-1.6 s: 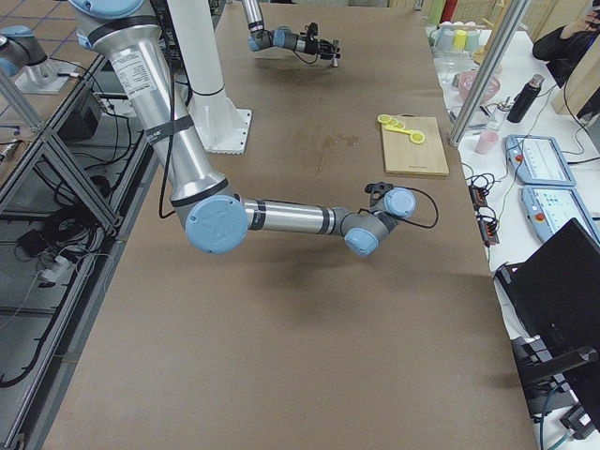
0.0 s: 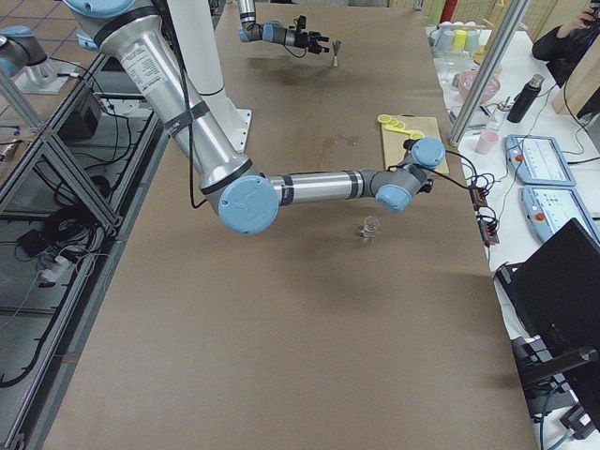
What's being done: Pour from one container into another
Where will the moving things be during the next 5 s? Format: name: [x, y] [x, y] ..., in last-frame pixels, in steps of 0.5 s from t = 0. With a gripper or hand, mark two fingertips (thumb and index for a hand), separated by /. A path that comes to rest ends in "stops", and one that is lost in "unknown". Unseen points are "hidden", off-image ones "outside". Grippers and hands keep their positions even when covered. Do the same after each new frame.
human hand on the left: [590, 22]/[592, 11] [593, 23]/[594, 14] [595, 25]/[597, 16] [596, 27]/[598, 19] [596, 27]/[598, 20] [595, 26]/[597, 18] [593, 26]/[594, 17] [573, 44]/[571, 37] [554, 62]/[548, 56] [539, 76]/[530, 72] [540, 76]/[530, 72]
robot's left gripper: [329, 48]/[329, 58] [318, 45]/[315, 54] [318, 48]/[315, 59] [350, 54]/[345, 63] [365, 42]/[363, 49] [360, 29]/[364, 34] [350, 24]/[354, 27] [351, 13]/[346, 19] outside/[341, 6] outside/[341, 3] outside/[343, 0]
robot's right gripper: [405, 183]/[430, 195] [422, 204]/[444, 224] [420, 223]/[437, 249] [416, 242]/[427, 272] [380, 258]/[386, 291] [356, 264]/[360, 297] [354, 271]/[358, 304] stops

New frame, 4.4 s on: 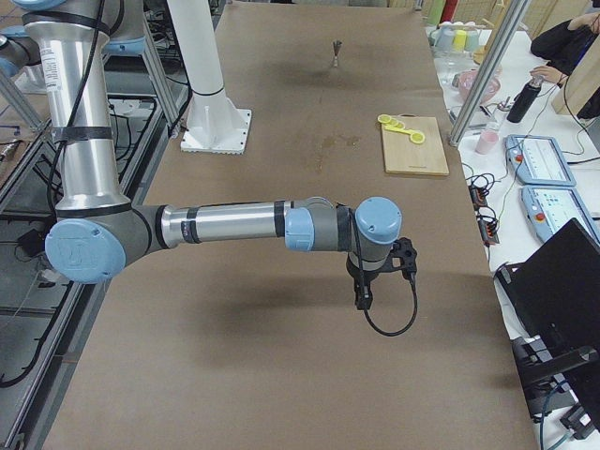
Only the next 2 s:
robot's left gripper: outside/[341, 3] outside/[343, 2] outside stops

